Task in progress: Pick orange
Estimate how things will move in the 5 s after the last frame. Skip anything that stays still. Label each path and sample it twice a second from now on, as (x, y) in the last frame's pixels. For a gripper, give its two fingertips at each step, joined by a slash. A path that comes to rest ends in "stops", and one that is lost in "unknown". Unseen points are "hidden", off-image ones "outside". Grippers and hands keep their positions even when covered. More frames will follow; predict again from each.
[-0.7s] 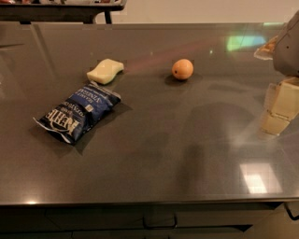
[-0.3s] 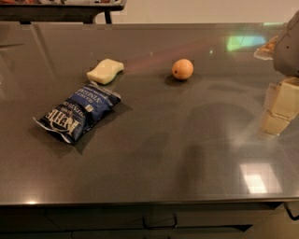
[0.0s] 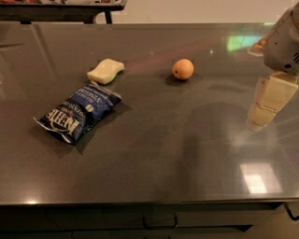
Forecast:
robot gripper: (254, 128)/(249, 52) (229, 108)/(235, 43) (210, 93)/(224, 41) (197, 84)/(215, 43) (191, 80)/(207, 48) (183, 79)/(198, 49) (178, 79)/(192, 50) (174, 81)/(188, 54) (174, 81)/(183, 60) (175, 80)/(180, 66) (177, 78)/(180, 65)

